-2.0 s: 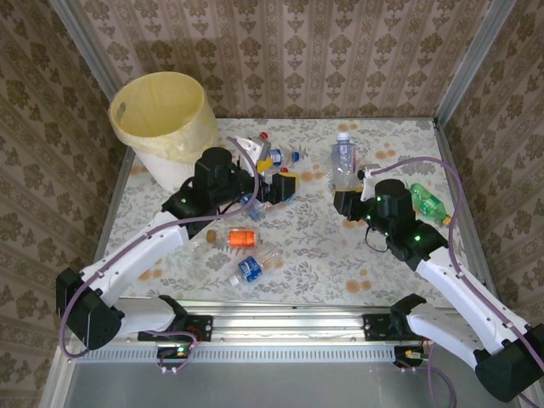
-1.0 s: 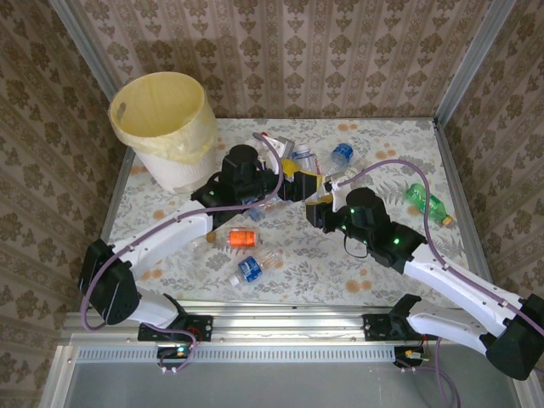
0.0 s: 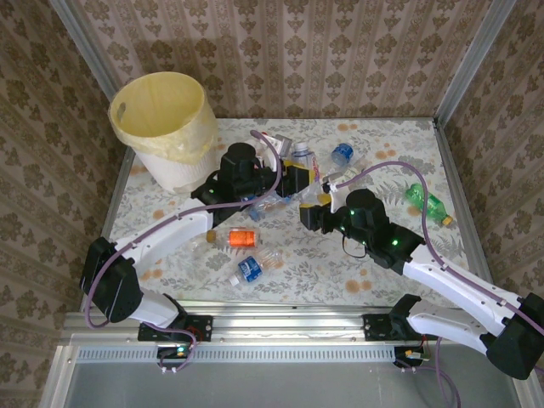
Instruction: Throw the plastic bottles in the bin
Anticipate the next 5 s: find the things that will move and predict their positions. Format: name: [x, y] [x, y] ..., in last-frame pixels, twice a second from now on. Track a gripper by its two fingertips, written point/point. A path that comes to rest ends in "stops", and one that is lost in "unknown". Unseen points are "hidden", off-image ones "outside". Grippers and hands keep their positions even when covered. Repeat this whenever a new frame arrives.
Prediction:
clear bottle with narrow white cap: [308, 174] [298, 175] [263, 160] [223, 139] [171, 100] [145, 86] [157, 112] hidden hidden hidden hidden
robot's left gripper: [304, 168]/[313, 172] [295, 164]/[304, 168] [275, 156]/[283, 160] [217, 132]/[227, 134] [160, 86]/[174, 89] [128, 69]/[144, 71] [128, 85]/[163, 84] [116, 93]/[152, 86] [150, 151]/[183, 143] [166, 220]/[194, 207] [172, 240]/[196, 223]
robot's right gripper: [301, 206]/[318, 198] [296, 214]/[322, 200] [296, 217]/[322, 203] [299, 221]/[325, 207] [302, 219]/[328, 206] [303, 218]/[330, 205] [306, 220]/[333, 208] [307, 222]/[335, 211] [308, 223]/[335, 212] [309, 224]/[336, 215] [311, 226]/[339, 217]

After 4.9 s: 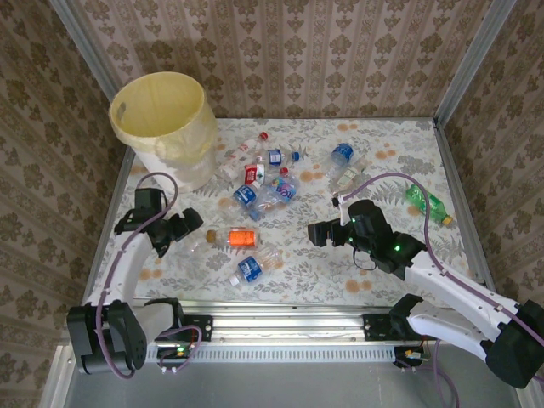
clear bottle with wide white cap: [186, 231] [186, 231] [184, 234] [190, 234] [200, 222] [215, 194] [218, 161] [175, 115] [140, 78] hidden hidden
robot's left gripper: [172, 239]/[197, 223] [174, 244]/[197, 228] [175, 246]/[195, 231] [178, 242]/[194, 231] [191, 233]/[209, 227] [209, 211]/[226, 212] [215, 178]/[234, 184] [170, 121]/[196, 127] [113, 90]/[140, 89] [126, 100]/[155, 97] [115, 105]/[151, 99]

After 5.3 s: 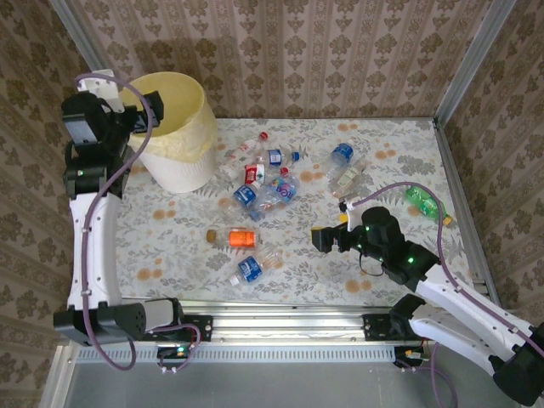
blue-label bottle with white cap: [241, 201] [241, 201] [241, 201] [241, 201] [241, 201] [241, 201] [241, 201] [241, 201] [241, 200] [243, 196] [247, 184]
robot's left gripper: [112, 99]/[151, 94] [166, 134]/[202, 137] [187, 195]/[217, 193] [218, 202]/[246, 208] [223, 193]/[246, 202] [223, 196]/[244, 203] [228, 200]/[248, 206] [230, 202]/[249, 207] [232, 202]/[247, 206] [233, 198]/[248, 202] [239, 189]/[252, 194]

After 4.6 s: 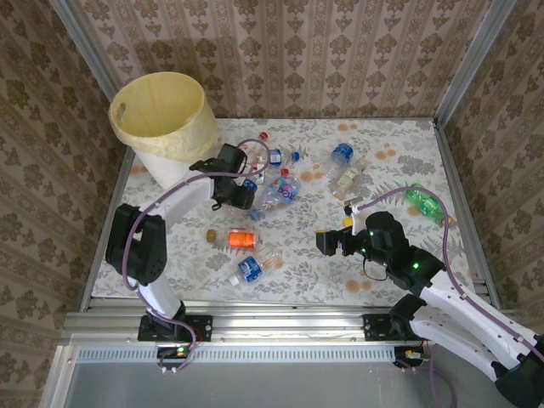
blue-label bottle with white cap: [243, 195] [247, 181] [246, 161] [230, 140] [201, 127] [156, 112] [129, 102] hidden hidden hidden hidden
robot's left gripper: [233, 197]/[247, 202] [240, 184]/[253, 189] [237, 166]/[250, 172] [223, 146]/[237, 152] [192, 130]/[210, 135] [133, 119]/[152, 119] [123, 101]/[142, 101] [132, 95]/[159, 91] [120, 89]/[156, 83] [145, 101]/[182, 104] [186, 138]/[219, 148]
robot's right gripper: [318, 232]/[343, 222] [318, 232]/[343, 222] [318, 232]/[343, 222] [318, 233]/[344, 223] [319, 232]/[345, 222] [320, 231]/[346, 221] [320, 232]/[347, 222] [321, 233]/[348, 223] [330, 226]/[359, 222] [364, 208]/[397, 215] [385, 210]/[419, 206]

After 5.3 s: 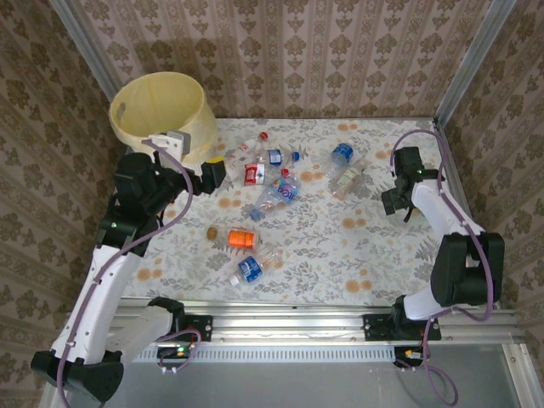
green bottle with yellow cap: hidden [428, 203] [425, 208] [417, 211] [406, 211] [397, 205] [377, 189] [344, 173] [329, 170] [324, 173] [319, 176]
robot's left gripper: [189, 148]/[222, 159] [193, 152]/[224, 162] [194, 153]/[225, 163] [195, 154]/[226, 163] [195, 155]/[226, 164] [196, 155]/[227, 165] [238, 164]/[262, 184] [296, 177]/[312, 201] [312, 165]/[324, 190] [318, 173]/[325, 191] [320, 175]/[325, 189]
robot's right gripper: [396, 206]/[427, 197] [404, 207]/[433, 198] [406, 207]/[433, 200] [395, 203]/[419, 199] [388, 202]/[406, 201] [382, 199]/[398, 199] [369, 156]/[385, 157] [332, 149]/[346, 145] [314, 163]/[326, 157] [310, 166]/[321, 159] [309, 165]/[320, 158]

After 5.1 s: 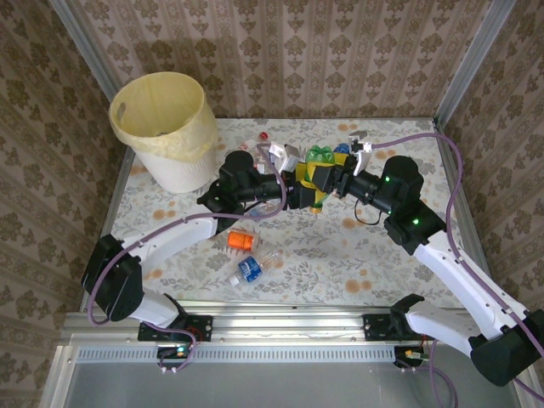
green bottle with yellow cap: [319, 177] [315, 180] [310, 178] [268, 156] [216, 128] [163, 99] [167, 109] [170, 119] [171, 125] stops
robot's left gripper: [320, 175]/[325, 189] [322, 175]/[328, 193] [321, 176]/[326, 190] [274, 148]/[284, 160] [215, 122]/[232, 131] [162, 92]/[185, 101] [129, 77]/[154, 82] [129, 70]/[162, 70] [124, 75]/[161, 72] [191, 98]/[227, 110] [237, 158]/[265, 179]
robot's right gripper: [309, 165]/[321, 158] [306, 168]/[317, 162] [304, 170]/[319, 162] [309, 182]/[331, 171] [313, 198]/[336, 188] [315, 209]/[338, 199] [316, 210]/[339, 200] [317, 211]/[340, 201] [318, 214]/[341, 205] [318, 216]/[341, 207] [320, 220]/[343, 212]

